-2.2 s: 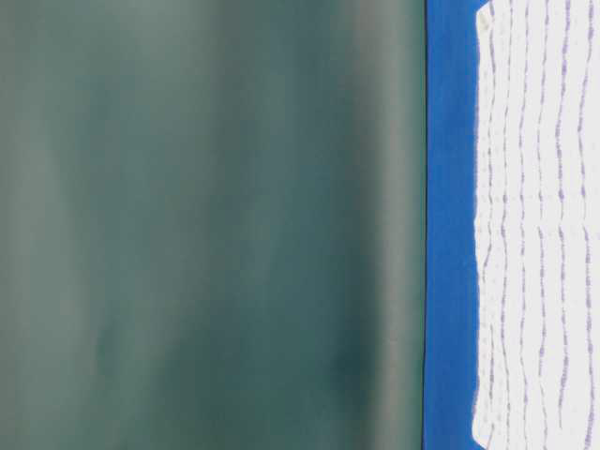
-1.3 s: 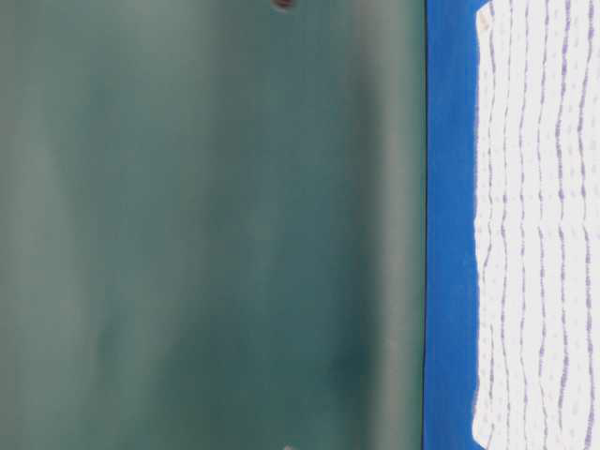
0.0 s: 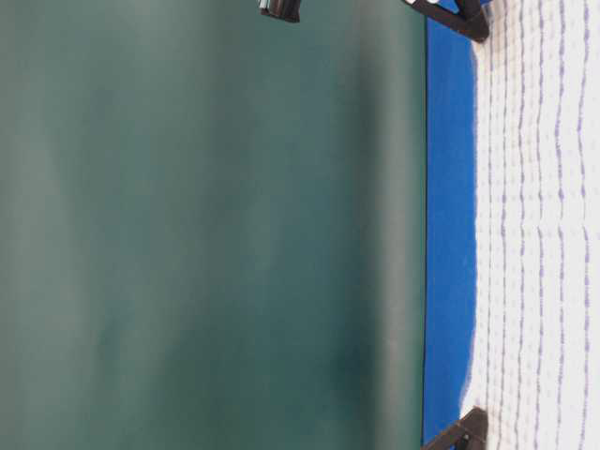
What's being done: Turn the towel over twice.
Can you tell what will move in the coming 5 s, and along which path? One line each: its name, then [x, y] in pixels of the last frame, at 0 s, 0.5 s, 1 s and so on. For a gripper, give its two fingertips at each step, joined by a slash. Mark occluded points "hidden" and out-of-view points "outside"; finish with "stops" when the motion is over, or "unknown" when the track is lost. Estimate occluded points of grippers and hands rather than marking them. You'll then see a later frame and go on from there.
white towel with blue stripes: [541, 227] [522, 228] [463, 232] [399, 230] [344, 224] [390, 221] [499, 224] [542, 225] stops
left gripper: [485, 412]/[479, 409] [438, 415]/[433, 412] [321, 395]/[315, 392] [242, 390]/[234, 386] [203, 401]/[194, 398] outside outside outside outside outside outside
right gripper: [487, 37]/[481, 40] [447, 41]/[441, 45] [348, 56]/[343, 59] [263, 53]/[257, 57] [200, 37]/[193, 42] outside outside outside outside outside outside

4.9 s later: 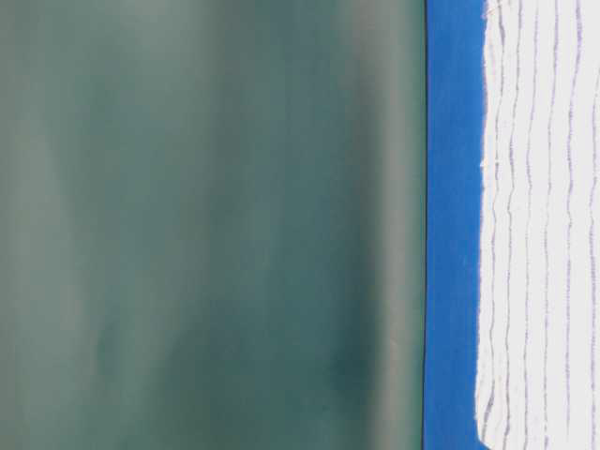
white towel with blue stripes: [544, 225] [544, 225] [544, 225] [544, 225] [544, 225] [542, 227] [495, 229] [429, 229] [347, 226] [375, 224] [461, 222]
left gripper: outside outside [341, 446]/[332, 438] [461, 417]/[450, 409] [502, 412]/[495, 406] [496, 405]/[490, 401] [391, 386]/[384, 382] [301, 379]/[294, 375] [223, 380]/[216, 377] outside outside
right gripper: outside outside [363, 8]/[356, 15] [464, 30]/[456, 37] [500, 40]/[495, 46] [493, 40]/[488, 45] [389, 58]/[384, 63] [293, 64]/[288, 69] [205, 62]/[198, 65] outside outside

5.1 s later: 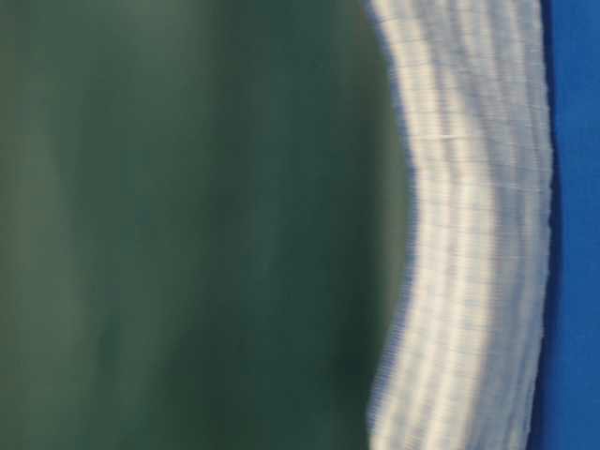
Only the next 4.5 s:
white towel with blue stripes: [473, 221] [518, 223] [541, 227] stops

